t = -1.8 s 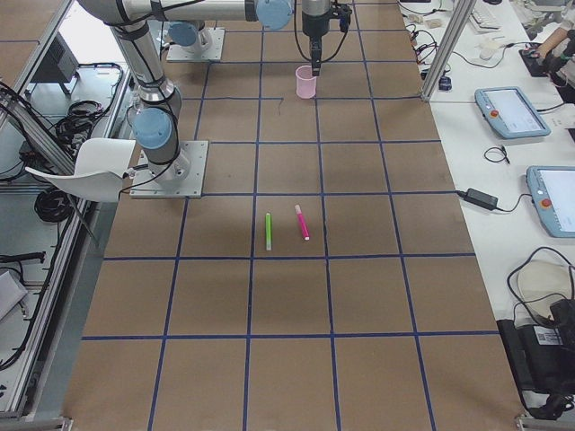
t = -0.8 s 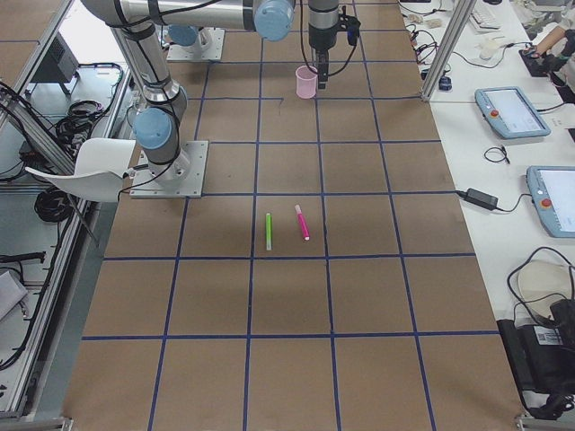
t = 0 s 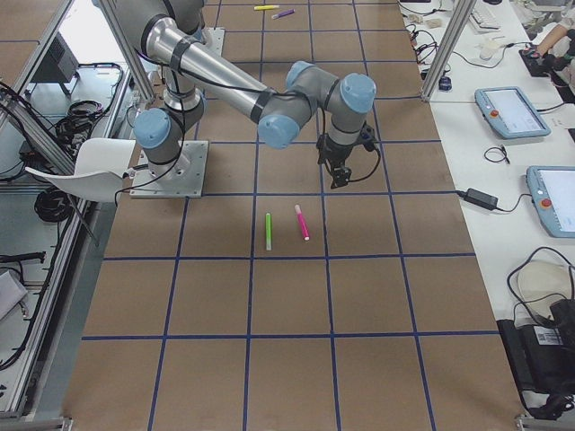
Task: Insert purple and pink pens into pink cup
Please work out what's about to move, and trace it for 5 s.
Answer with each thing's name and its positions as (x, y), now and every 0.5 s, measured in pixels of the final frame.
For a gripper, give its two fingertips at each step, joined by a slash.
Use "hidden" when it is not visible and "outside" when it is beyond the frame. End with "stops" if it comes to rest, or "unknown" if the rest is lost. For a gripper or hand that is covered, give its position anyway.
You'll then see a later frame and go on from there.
pink pen: (302, 222) (302, 222) (302, 222) (302, 222) (302, 222) (302, 222) (302, 222) (302, 222) (302, 222) (307, 202) (314, 175)
robot's left gripper: outside outside outside outside outside/(301, 5) (294, 2)/(300, 11) (293, 7)/(299, 15) (293, 8)/(298, 15) (293, 10)/(297, 16) stops
robot's right gripper: (321, 163)/(333, 186) (303, 209)/(324, 227) (300, 216)/(326, 218) (302, 216)/(328, 214) (294, 228)/(319, 222) (295, 233)/(316, 224) (296, 232)/(316, 227) (296, 232)/(315, 227) (298, 232)/(312, 228) (302, 230)/(307, 228) (312, 218)/(317, 216)

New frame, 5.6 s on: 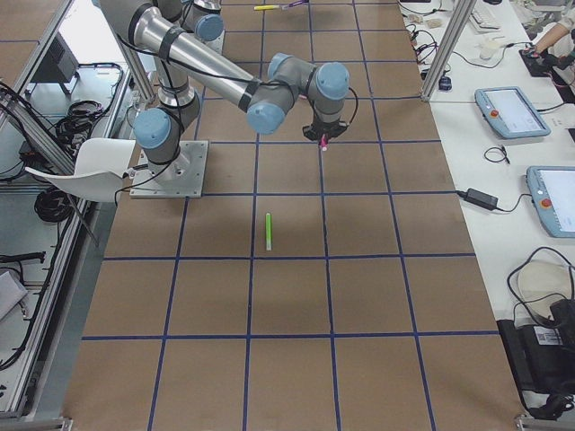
pink pen: (323, 141) (319, 102) (314, 66) (313, 67) (312, 68) (310, 72) (309, 78) stops
robot's left gripper: (305, 2)/(307, 4) outside/(318, 1) outside/(319, 0) outside/(319, 2) (319, 1)/(320, 3) (319, 2)/(320, 3) (320, 1)/(320, 3) (323, 1)/(323, 3) outside/(334, 1) (340, 4)/(341, 6) (345, 16)/(345, 18)
robot's right gripper: (320, 142)/(325, 142) (313, 90)/(318, 89) (313, 71)/(317, 70) (312, 66)/(316, 65) (311, 71)/(315, 70) (308, 74)/(313, 73) (308, 75)/(313, 74) (304, 71)/(322, 68) (311, 60)/(334, 56) (307, 58)/(333, 60) (302, 54)/(322, 63)

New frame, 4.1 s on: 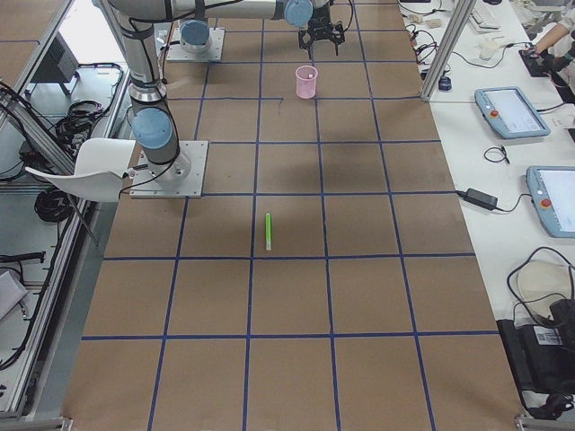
purple pen: hidden hidden (333, 21) (330, 29) (323, 44) (317, 59) (315, 63) (313, 68) (310, 72) stops
robot's left gripper: outside/(336, 1) (341, 6)/(342, 8) (344, 20)/(345, 22) (336, 39)/(337, 41) (332, 47)/(334, 48) (328, 50)/(329, 52) (326, 54)/(327, 56) (325, 56)/(327, 58) (323, 49)/(330, 58) (329, 27)/(333, 40) (320, 6)/(323, 18)
robot's right gripper: (312, 58)/(336, 55) (304, 58)/(330, 61) (303, 54)/(321, 64) (309, 51)/(315, 66) (308, 50)/(311, 66) stops

